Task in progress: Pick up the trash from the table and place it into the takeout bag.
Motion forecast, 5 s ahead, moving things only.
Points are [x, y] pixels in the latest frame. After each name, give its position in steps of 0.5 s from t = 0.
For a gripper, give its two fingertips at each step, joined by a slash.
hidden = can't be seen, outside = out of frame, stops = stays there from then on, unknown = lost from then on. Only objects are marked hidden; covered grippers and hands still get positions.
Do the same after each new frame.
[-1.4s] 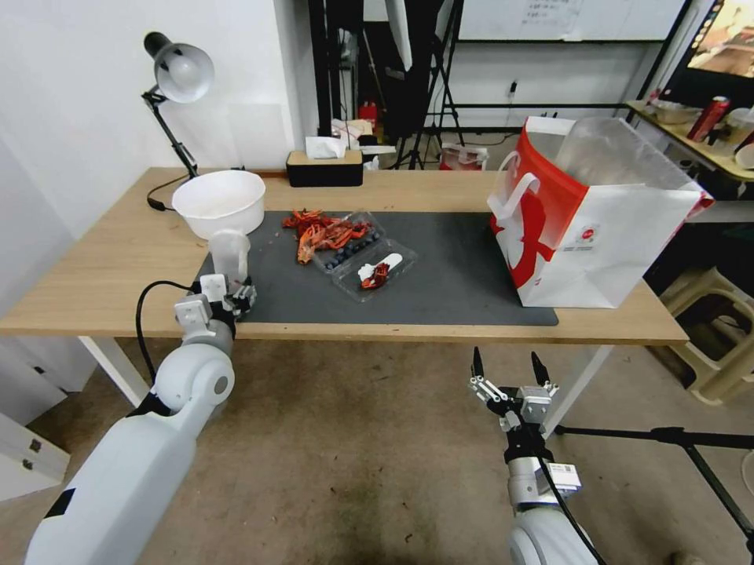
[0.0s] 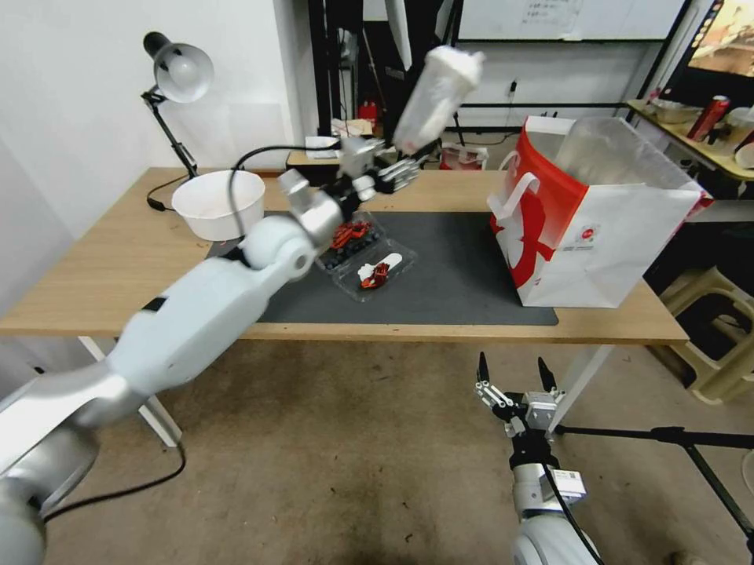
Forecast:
clear plastic cup with white lid: [435, 101] [521, 70] [580, 48] [635, 62] [636, 82] hidden hidden hidden hidden hidden hidden
robot's left gripper: [408, 130]/[432, 144] [488, 99]/[513, 115] [536, 78]/[563, 96] [596, 86]/[623, 106] [594, 103]/[621, 124] [581, 93]/[628, 129] [513, 86]/[560, 115] [404, 127]/[446, 146] [292, 180]/[334, 191] [256, 212]/[300, 220] [221, 245]/[267, 250]

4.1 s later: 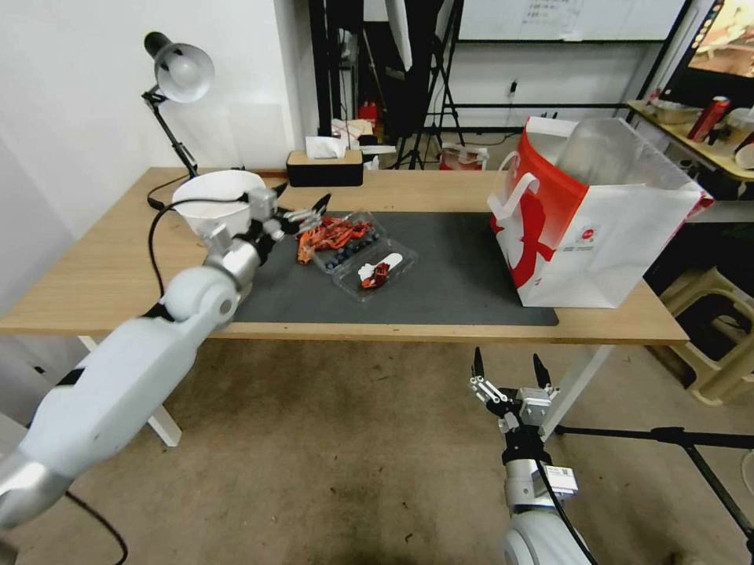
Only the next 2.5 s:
robot's left gripper: [285, 188]/[327, 199] [247, 217]/[291, 225] [219, 254]/[265, 259] [206, 282]/[255, 286] [200, 297]/[250, 299] [187, 317]/[239, 318]

